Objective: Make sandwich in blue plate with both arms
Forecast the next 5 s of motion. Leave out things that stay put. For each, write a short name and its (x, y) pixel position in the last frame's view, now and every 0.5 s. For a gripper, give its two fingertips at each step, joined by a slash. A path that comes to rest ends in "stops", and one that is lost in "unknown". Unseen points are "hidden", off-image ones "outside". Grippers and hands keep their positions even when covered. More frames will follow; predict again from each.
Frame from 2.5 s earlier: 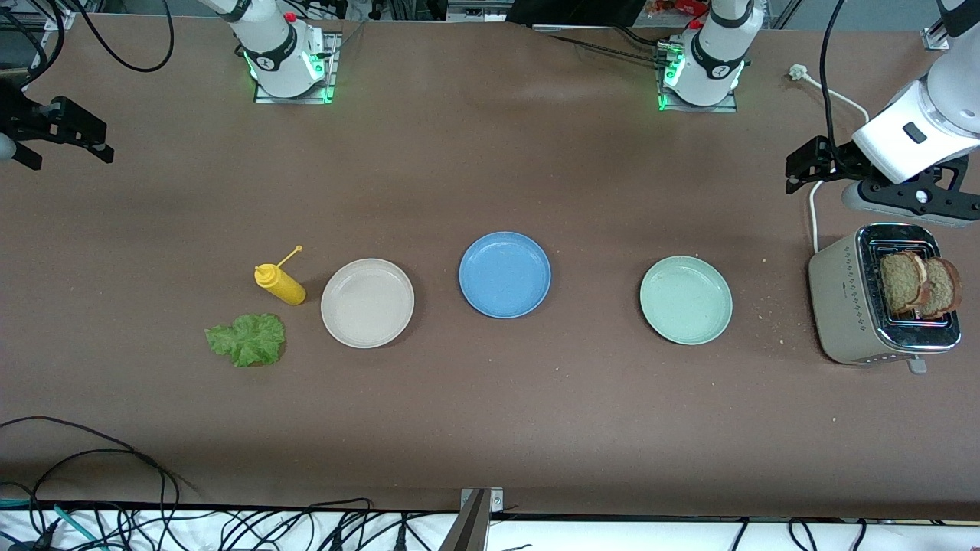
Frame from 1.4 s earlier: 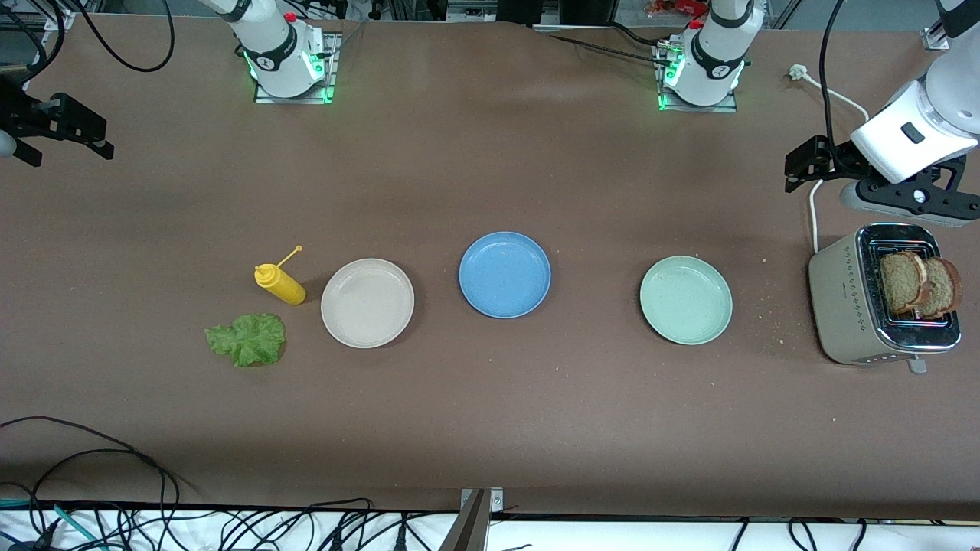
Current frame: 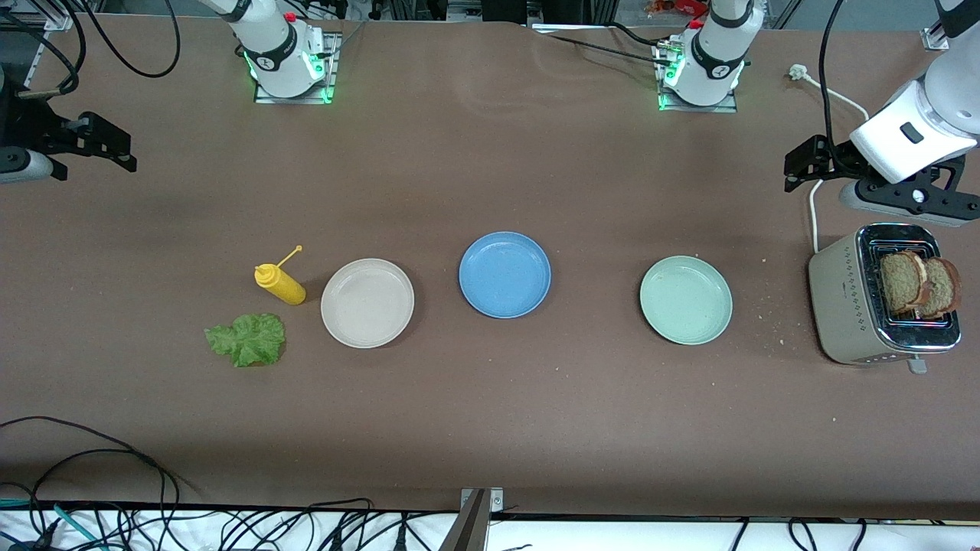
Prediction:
robot's left gripper: (789, 185)/(853, 197) (789, 185)/(853, 197) (789, 185)/(853, 197) (789, 185)/(853, 197) (789, 185)/(853, 197) (789, 185)/(853, 197) (789, 185)/(853, 197) (798, 187)/(862, 198) (863, 215)/(922, 216) (908, 265)/(962, 270) (897, 274)/(927, 278)
robot's right gripper: (66, 174)/(130, 166) (89, 184)/(149, 176) (100, 155)/(160, 143) (123, 133)/(182, 116) (120, 132)/(179, 114) (120, 127)/(179, 110) (115, 126)/(174, 109) (108, 124)/(168, 106) (94, 123)/(154, 108) (77, 120)/(135, 106) (72, 118)/(129, 105)

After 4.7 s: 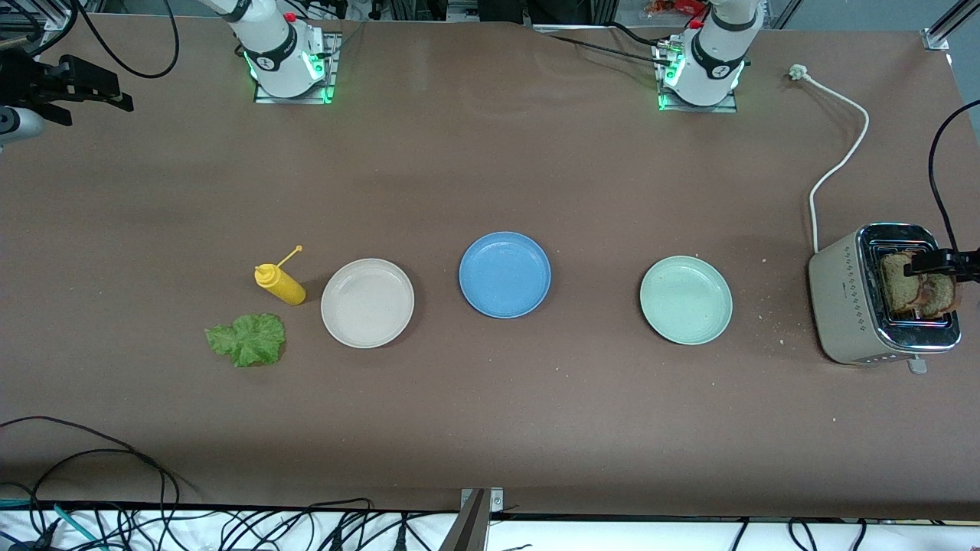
bread slice: (903, 283) (903, 283) (902, 282) (871, 259) (770, 239) (633, 249) (531, 279) (495, 296) (491, 265) (500, 262) (502, 265)
robot's left gripper: (907, 270)/(956, 275) (902, 275)/(917, 277) (910, 273)/(914, 274) (928, 244)/(933, 245) (800, 220)/(804, 222) (635, 225)/(638, 228) (542, 284)/(544, 286) (514, 292)/(516, 293) (508, 258)/(510, 259) (524, 260)/(537, 268) (571, 272)/(597, 292)
robot's right gripper: (72, 118)/(129, 105) (72, 117)/(129, 104) (73, 115)/(130, 102) (68, 107)/(125, 94) (65, 98)/(123, 85) (68, 100)/(126, 87) (68, 110)/(126, 97) (73, 146)/(131, 135) (57, 179)/(119, 169) (105, 232)/(163, 221) (129, 267)/(180, 256)

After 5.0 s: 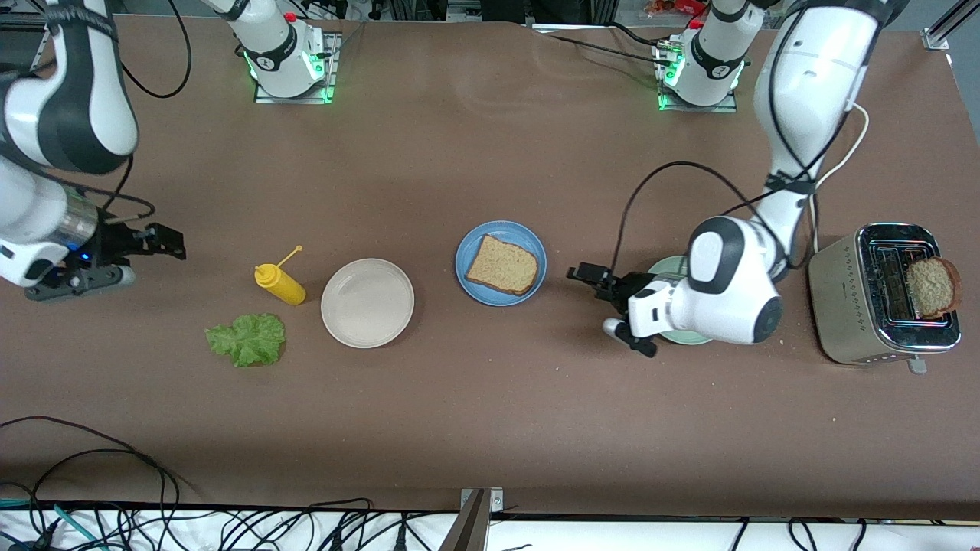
green lettuce leaf: (248, 340) (248, 340) (249, 340) (249, 340) (249, 336) (248, 330) (234, 306) (238, 276) (316, 253) (409, 254) (484, 259)
robot's left gripper: (569, 272)/(594, 291) (653, 265)/(691, 292) (727, 229)/(779, 257) (792, 194)/(852, 218) (772, 163)/(832, 184) stops
robot's right gripper: (127, 265)/(179, 255) (162, 299)/(209, 289) (196, 322)/(239, 311) (206, 333)/(246, 323) (219, 343)/(245, 335) (228, 332)/(231, 331) (217, 312)/(219, 311) (204, 275)/(206, 274) (293, 253)/(296, 253) (398, 240)/(400, 240) (466, 248)/(469, 248)

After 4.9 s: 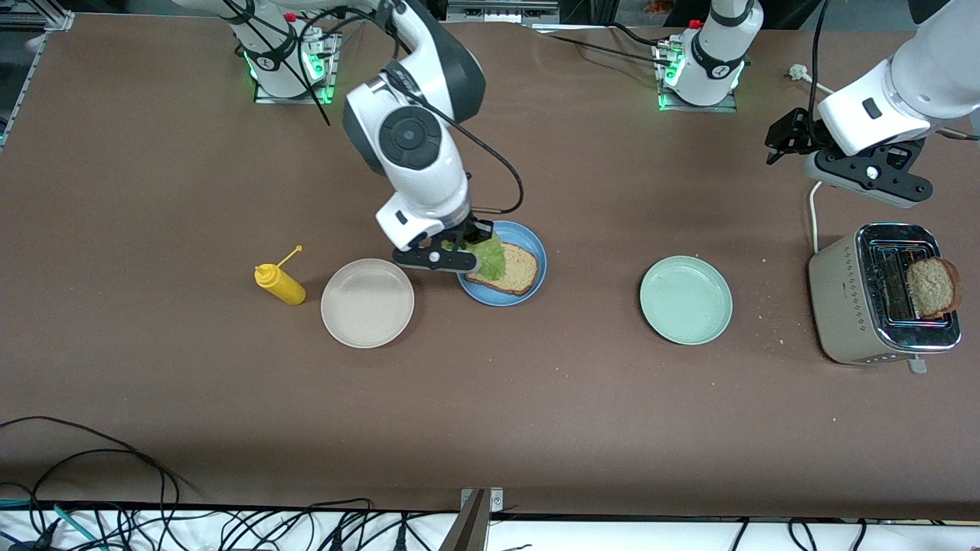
green lettuce leaf: (479, 257) (500, 266) (507, 260) (505, 259) stops
robot's right gripper: (459, 245)/(462, 246) (486, 257)/(489, 257) (496, 248)/(498, 248) (488, 244)/(493, 245) (476, 244)/(506, 248) (452, 245)/(495, 250) (350, 266)/(398, 262) (238, 254)/(288, 239) (160, 249)/(210, 226) (159, 271)/(195, 237) (178, 291)/(197, 251)

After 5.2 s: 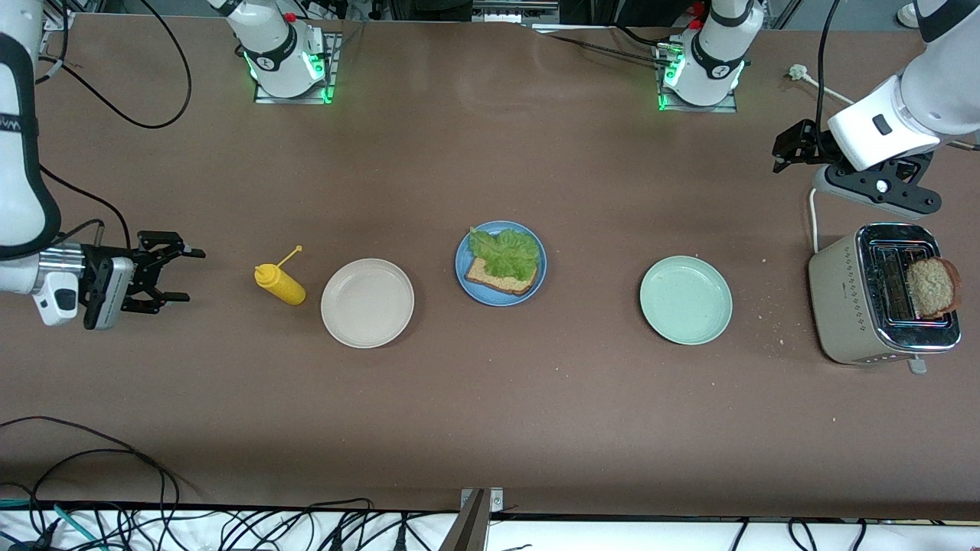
yellow mustard bottle: (280, 283) (280, 283) (280, 283) (280, 283) (280, 283) (280, 283) (280, 283) (271, 290) (259, 295) (277, 290) (318, 282)
robot's right gripper: (187, 296)/(202, 256) (220, 302)/(224, 260) (239, 298)/(239, 256) (247, 293)/(247, 253) (263, 295)/(264, 257) (276, 301)/(277, 262) (295, 305)/(296, 269) (301, 299)/(302, 290) (286, 298)/(286, 295) (295, 290)/(295, 288) (320, 272)/(320, 270)

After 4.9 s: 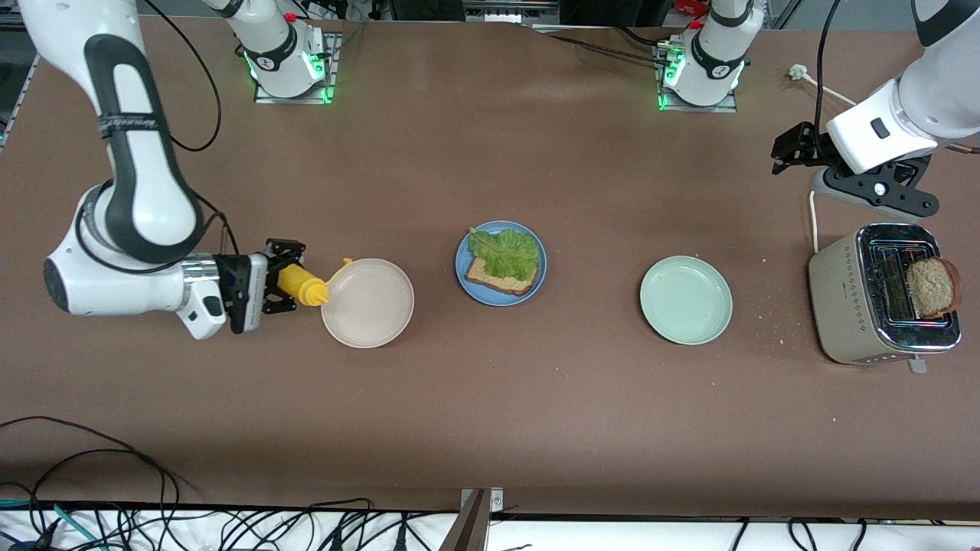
yellow mustard bottle: (302, 285) (376, 272) (410, 246) (438, 219) (432, 220) (432, 216) (435, 217) (436, 217) (435, 219) (427, 225) (421, 245)
robot's right gripper: (313, 276)/(313, 274) (359, 260)/(359, 258) (395, 239)/(396, 238) (426, 223)/(427, 222) (416, 226)/(416, 225) (412, 220)/(413, 219) (414, 221)/(414, 219) (414, 221)/(415, 219) (412, 223)/(413, 222) (412, 230)/(412, 228) (393, 242)/(393, 240)

